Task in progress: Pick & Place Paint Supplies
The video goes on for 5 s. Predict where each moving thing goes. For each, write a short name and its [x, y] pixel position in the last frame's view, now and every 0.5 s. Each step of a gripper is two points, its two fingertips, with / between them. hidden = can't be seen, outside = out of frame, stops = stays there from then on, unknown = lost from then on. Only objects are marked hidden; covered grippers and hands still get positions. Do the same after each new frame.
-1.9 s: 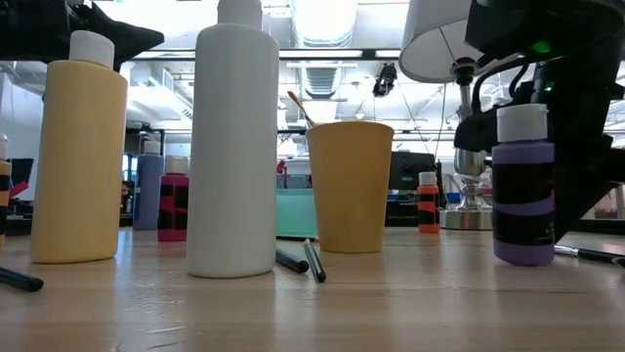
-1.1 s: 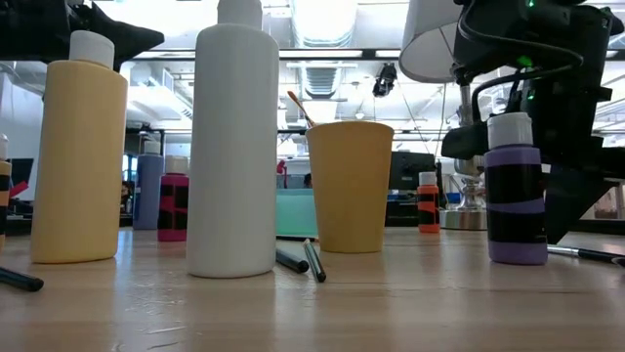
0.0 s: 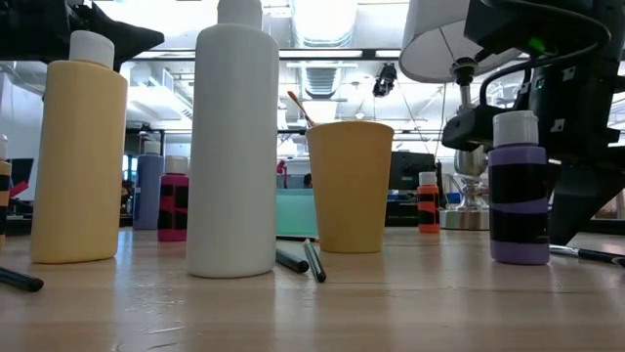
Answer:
purple paint bottle: [519, 190] [522, 190] [530, 190] stops
black-handled paintbrush: [590, 254] [594, 254] [602, 252] [602, 235] [591, 227] [550, 223] [453, 175] [389, 85] [359, 42] [349, 46] [341, 59]
robot's right gripper: [534, 249]/[561, 253] [550, 254]/[560, 255] [571, 264]/[571, 264] [592, 238]/[592, 238] [551, 216]/[551, 216] [471, 196]/[471, 196] [412, 140]/[412, 140] [364, 25]/[364, 25] outside outside outside

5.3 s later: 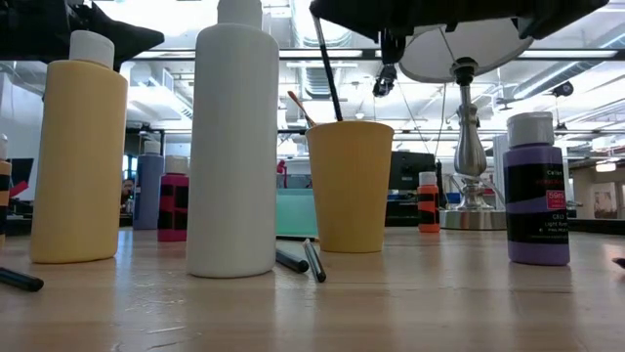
black-handled paintbrush: [329, 76] [338, 94] [347, 112] [351, 129] [352, 145] [353, 161] [345, 170] stops
robot's right gripper: [314, 6]/[314, 6] [316, 37]/[316, 37] [332, 56]/[332, 56] [336, 66]/[336, 66] [332, 90]/[332, 90] [334, 101]/[334, 101] [328, 91]/[332, 96] [319, 49]/[330, 63] outside outside outside

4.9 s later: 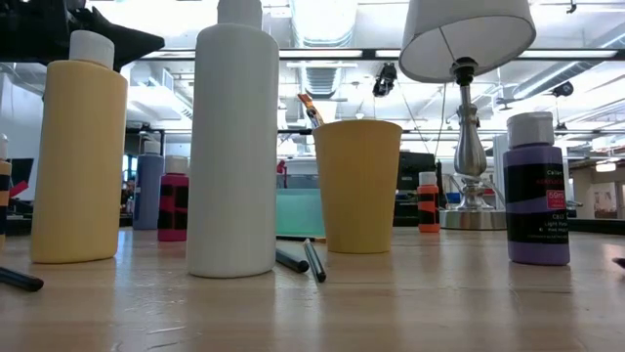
robot's right gripper: outside outside outside/[593, 13] [600, 101]/[602, 116] [551, 137]/[558, 152] [559, 131]/[559, 152] outside/[461, 10] [436, 30]/[441, 38] [484, 39]/[478, 49] [516, 47]/[504, 55] [507, 57]/[504, 64]

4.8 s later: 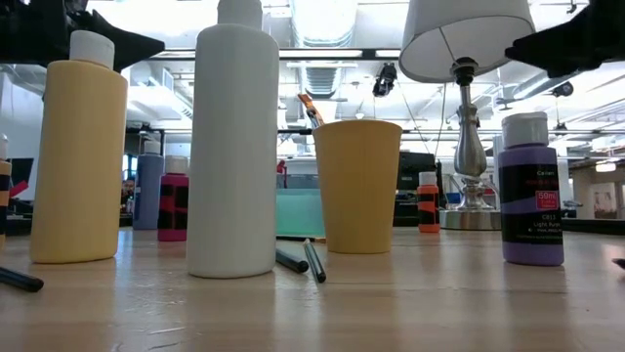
robot's left gripper: [165, 55]/[165, 54] [166, 53]/[165, 52] [166, 45]/[165, 44] [157, 48]/[165, 39] [168, 21]/[181, 17] [155, 54]/[172, 53] [159, 98]/[176, 100] [151, 112]/[168, 116] [140, 121]/[157, 126] [140, 137]/[158, 141] [143, 145]/[161, 148]
robot's right gripper: [514, 46]/[506, 53] [506, 61]/[503, 63] stops

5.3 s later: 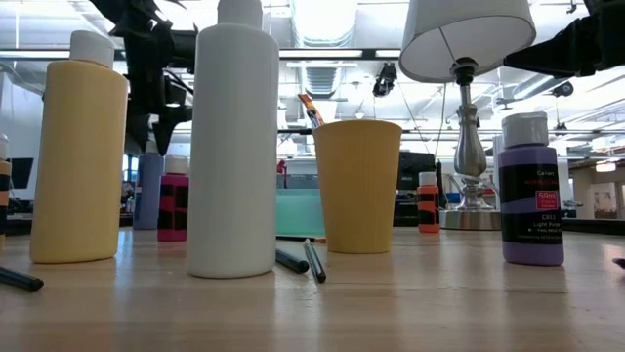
blue paint bottle: [149, 187] [148, 186] [154, 181] [187, 158] [227, 139] [263, 131] [288, 130] [296, 150] [300, 171] [300, 184] [302, 189]
robot's left gripper: [145, 145]/[160, 148] [147, 145]/[157, 148] [148, 141]/[159, 142] [179, 118]/[189, 115] [212, 89]/[220, 83] [247, 79]/[253, 72] [266, 94]/[272, 87] [279, 112]/[286, 109] [286, 134]/[293, 132] [290, 143]/[297, 142] [292, 151]/[300, 150]

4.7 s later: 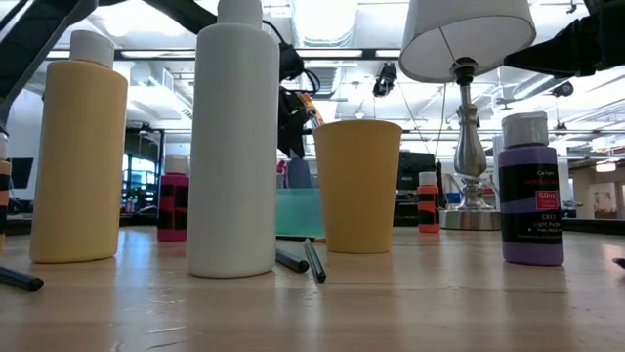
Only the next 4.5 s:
robot's left gripper: [290, 149]/[298, 148] [294, 152]/[302, 152] [297, 149]/[308, 147] [293, 125]/[304, 122] [285, 108]/[295, 105] [270, 91]/[279, 89] [264, 29]/[268, 20] [245, 48]/[243, 37] [229, 39]/[217, 22] [219, 5]/outside

